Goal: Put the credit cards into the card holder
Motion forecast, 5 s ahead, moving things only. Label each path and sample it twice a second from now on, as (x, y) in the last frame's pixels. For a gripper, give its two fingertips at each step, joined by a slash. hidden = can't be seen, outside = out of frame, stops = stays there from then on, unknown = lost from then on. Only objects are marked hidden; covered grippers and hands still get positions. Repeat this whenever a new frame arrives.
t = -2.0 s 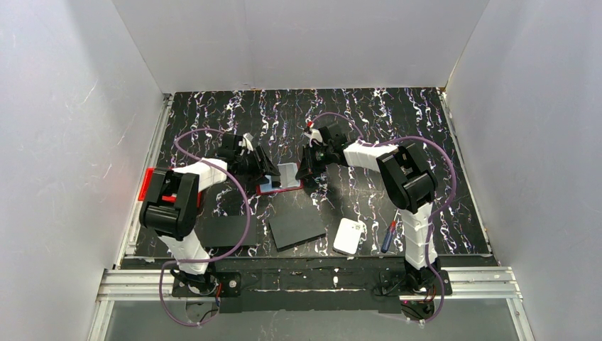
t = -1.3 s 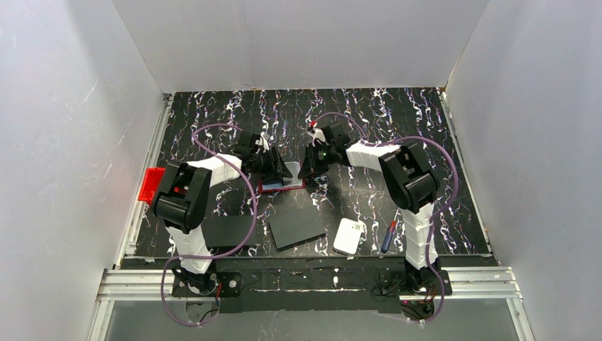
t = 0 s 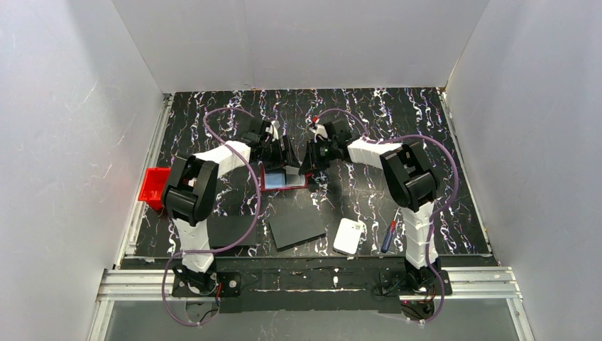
red plastic bin: (160, 188) (166, 189) (171, 190) (177, 191) (181, 191) (181, 191) (181, 191) (182, 191) stops
left gripper: (287, 170)/(299, 167) (259, 174)/(272, 170) (232, 178)/(244, 174) (205, 182)/(217, 178) (188, 185)/(200, 181) (187, 187)/(197, 182) (186, 189)/(195, 183) (187, 190)/(195, 183) stops
right gripper: (301, 174)/(303, 169) (296, 177)/(298, 171) (290, 180)/(293, 173) (285, 183)/(288, 176) (281, 185)/(285, 177) stops

